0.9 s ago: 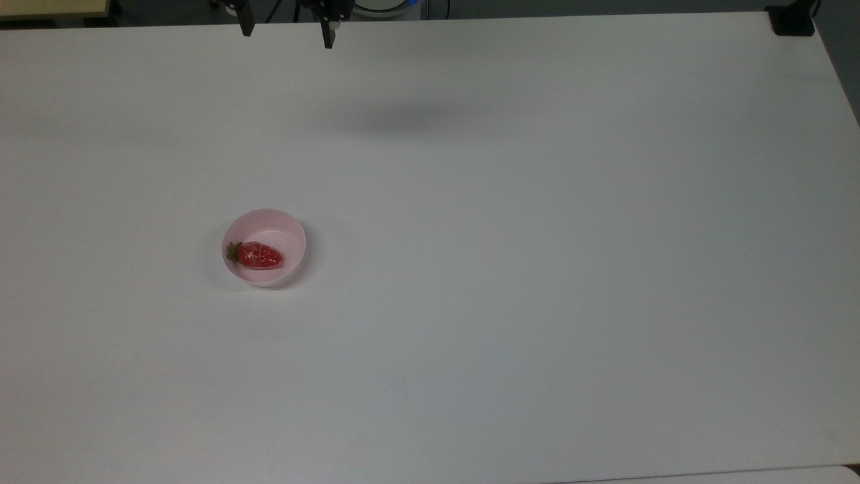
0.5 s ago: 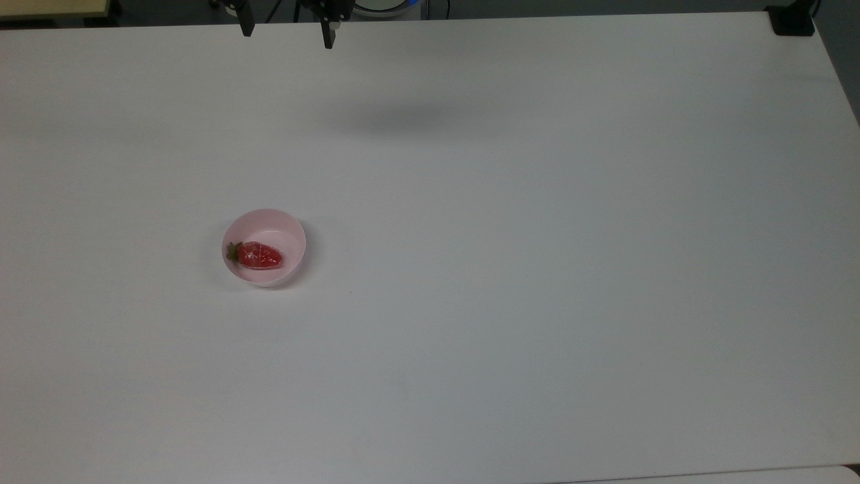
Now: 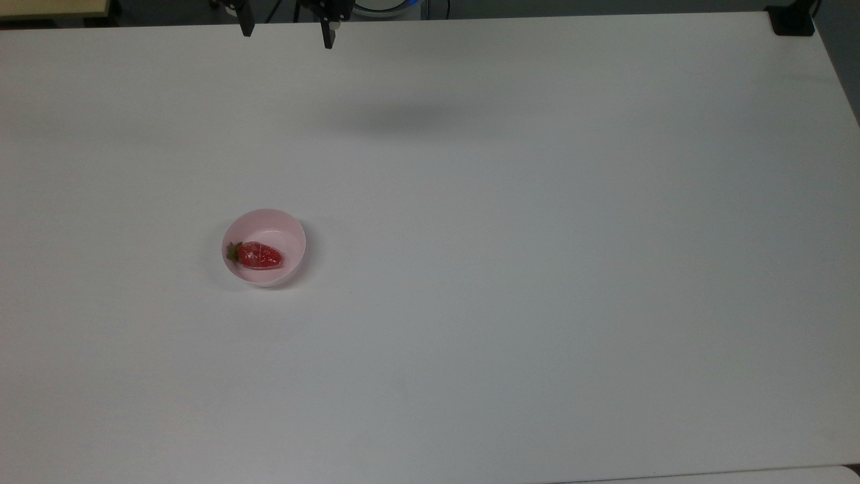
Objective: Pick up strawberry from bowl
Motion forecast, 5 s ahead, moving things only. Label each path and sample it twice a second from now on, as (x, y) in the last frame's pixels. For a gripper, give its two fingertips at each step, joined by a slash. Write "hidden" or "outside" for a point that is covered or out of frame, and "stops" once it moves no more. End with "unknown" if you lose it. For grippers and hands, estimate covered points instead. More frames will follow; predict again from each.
red strawberry: (255, 255) (255, 255) (255, 255) (255, 255) (252, 254) (260, 259) (259, 268) (255, 272) (251, 271) (249, 270) (239, 269)
pink bowl: (263, 247) (263, 247) (263, 247) (263, 247) (260, 246) (254, 249) (252, 259) (251, 263) (248, 262) stops
gripper: (250, 30)/(325, 39) (222, 48)/(298, 42) (212, 153)/(284, 147) (218, 235)/(277, 234) (230, 245)/(284, 244) (249, 258)/(279, 257) (255, 259)/(273, 258) (249, 258)/(262, 257) (233, 254)/(269, 257) (220, 256)/(274, 269) (229, 263)/(267, 274)

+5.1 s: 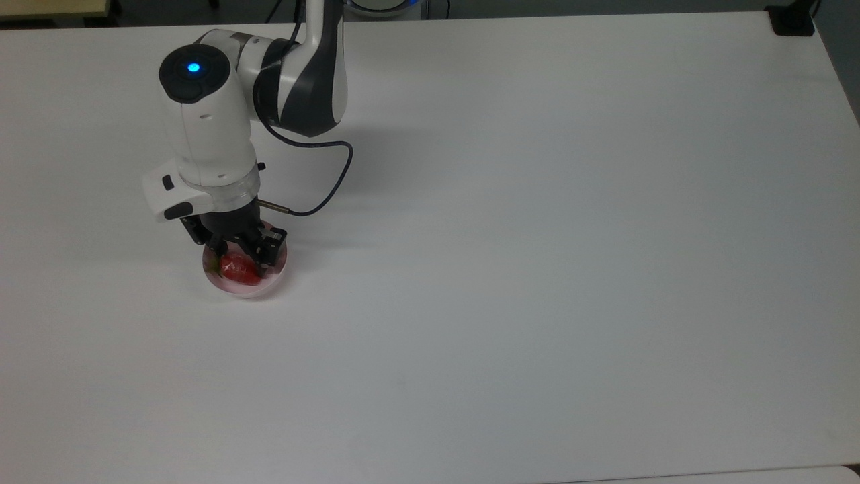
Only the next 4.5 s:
red strawberry: (235, 269) (226, 259) (214, 254) (154, 242) (91, 249) (78, 284) (89, 302) stops
gripper: (226, 264)/(261, 274) (232, 268)/(241, 271) (230, 269)/(237, 271) (169, 257)/(175, 260) (105, 264)/(111, 267) (87, 301)/(96, 306) (53, 288)/(93, 311) (61, 221)/(119, 248) (126, 66)/(196, 86) (244, 22)/(319, 34)

